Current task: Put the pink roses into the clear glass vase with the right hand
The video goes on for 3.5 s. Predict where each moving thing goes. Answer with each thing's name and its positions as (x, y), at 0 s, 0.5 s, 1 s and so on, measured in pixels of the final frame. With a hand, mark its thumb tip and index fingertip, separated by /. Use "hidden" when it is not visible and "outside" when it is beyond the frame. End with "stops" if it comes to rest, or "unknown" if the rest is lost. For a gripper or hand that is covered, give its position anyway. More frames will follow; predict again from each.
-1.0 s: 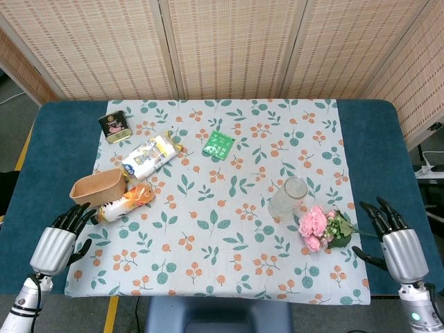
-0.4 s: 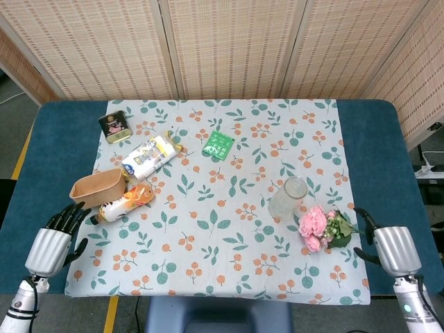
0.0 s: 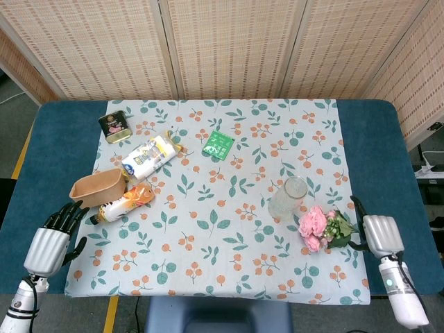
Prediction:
pink rose bouquet: (326, 229) (325, 229) (323, 225) (316, 227) (298, 196) (286, 184) (295, 179) (295, 185)
right robot hand: (348, 242)/(351, 197) (331, 243)/(332, 207) (329, 237)/(331, 214) (331, 241)/(322, 207) (321, 210)/(306, 171) (307, 199)/(293, 159) (306, 197)/(303, 157) (319, 201)/(331, 149)

